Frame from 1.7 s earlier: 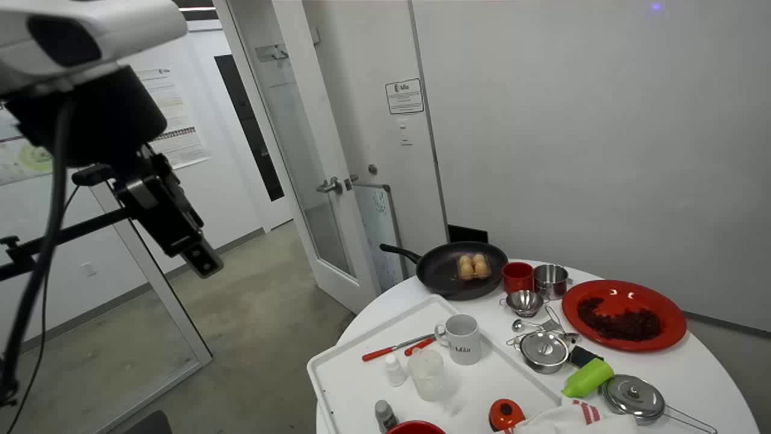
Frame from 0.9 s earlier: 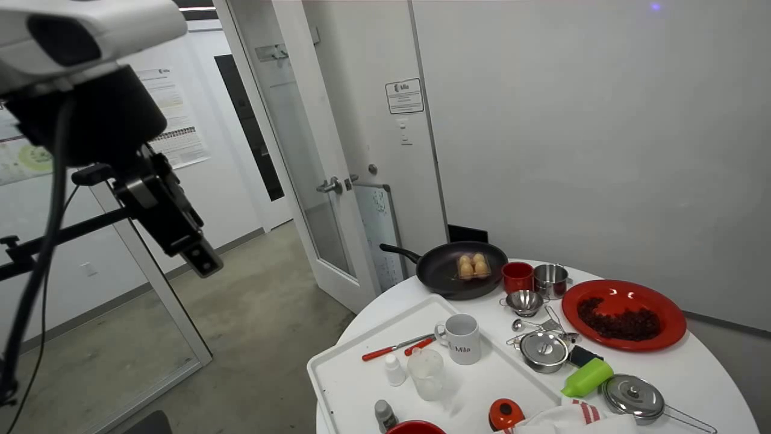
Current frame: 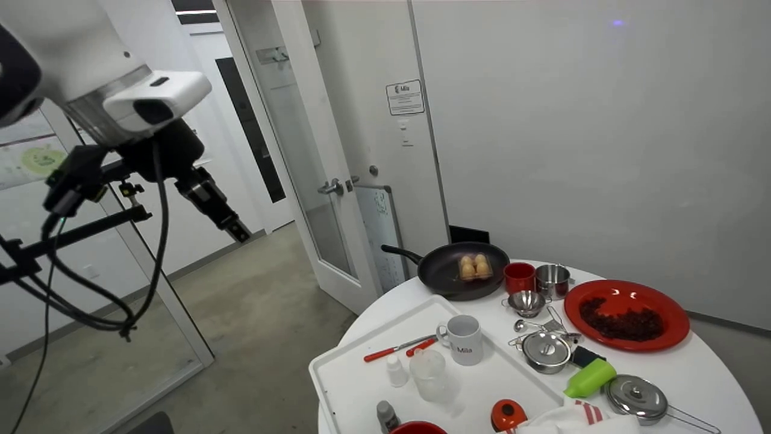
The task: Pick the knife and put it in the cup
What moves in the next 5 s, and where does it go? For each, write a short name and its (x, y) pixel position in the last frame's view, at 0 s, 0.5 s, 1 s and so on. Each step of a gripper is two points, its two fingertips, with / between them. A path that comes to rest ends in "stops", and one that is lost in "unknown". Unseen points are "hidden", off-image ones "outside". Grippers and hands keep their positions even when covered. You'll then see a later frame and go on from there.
gripper: (247, 240)/(229, 219) (276, 256)/(259, 246) (296, 261)/(278, 256) (297, 262)/(279, 257) (323, 280)/(302, 275) (360, 296)/(342, 291) (370, 325)/(355, 315) (379, 348)/(368, 332) (372, 360)/(367, 341) stops

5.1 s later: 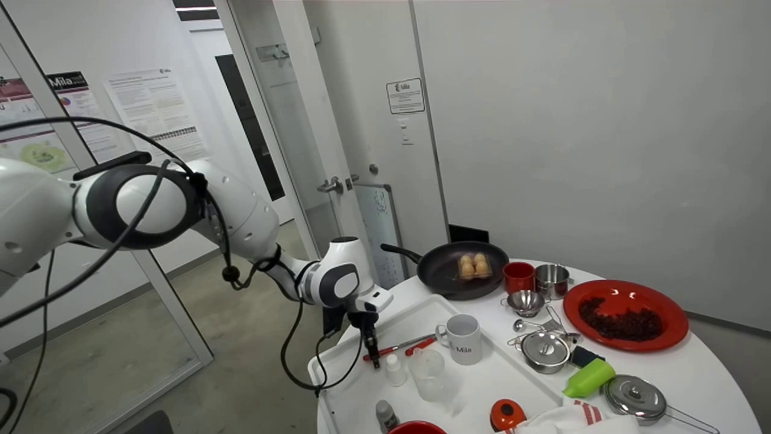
red-handled knife: (399, 347) (399, 349) (399, 349) (397, 347) (397, 347) (398, 348) (396, 345) (394, 339) (395, 327) (399, 317) (395, 308)
small red spoon: (420, 346) (420, 346) (429, 355) (435, 362) stops
gripper: (376, 368)/(371, 348) (385, 377)/(381, 360) (385, 366)/(383, 361) (381, 361)/(381, 360) (380, 360)/(379, 356) (380, 360)/(375, 345) (378, 356)/(376, 350) (377, 350)/(376, 346) (379, 337)/(377, 334) (382, 327)/(380, 323) (380, 310)/(379, 306)

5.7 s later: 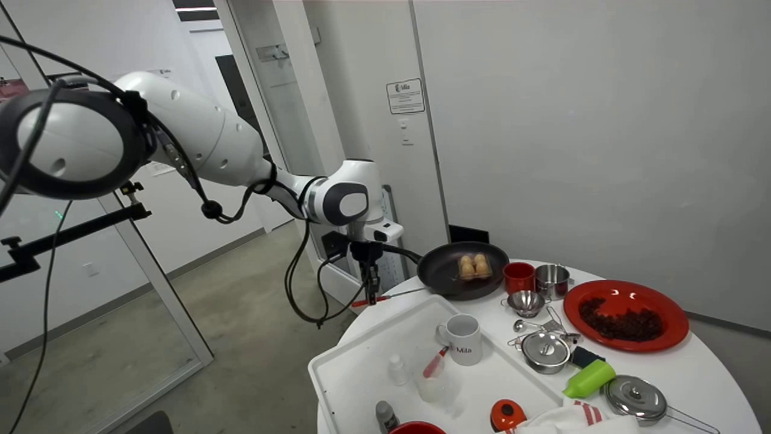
red-handled knife: (388, 298) (405, 283) (405, 277) (396, 280) (388, 285) (394, 290) (402, 299) (404, 305) (406, 311) stops
gripper: (371, 305)/(369, 302) (387, 290)/(386, 286) (384, 284)/(382, 280) (378, 287)/(376, 282) (368, 293)/(366, 289) (374, 298)/(372, 294) (383, 305)/(382, 300) (386, 306)/(385, 302) (385, 312)/(384, 307) (393, 309)/(392, 304) (392, 304)/(392, 299)

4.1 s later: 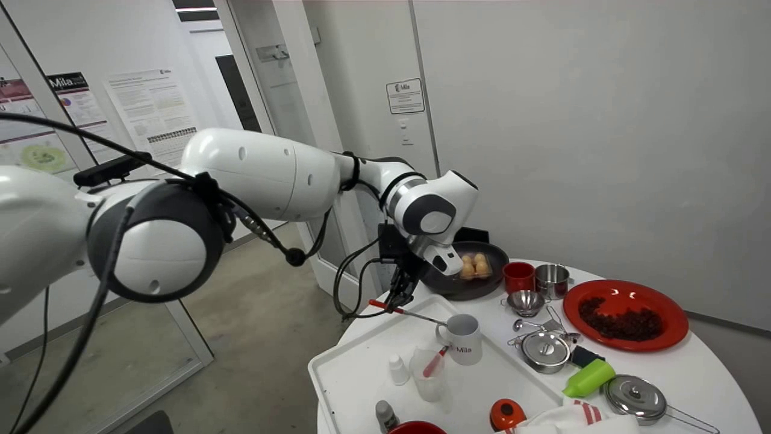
red-handled knife: (406, 312) (409, 310) (411, 308) (414, 308) (417, 309) (419, 308) (421, 305) (432, 307) stops
gripper: (386, 312)/(386, 308) (394, 307)/(394, 303) (391, 304)/(391, 299) (399, 309)/(400, 304) (404, 312)/(405, 307) (402, 305)/(404, 300) (406, 303)/(409, 298) (419, 304)/(421, 299) (421, 305)/(424, 300) stops

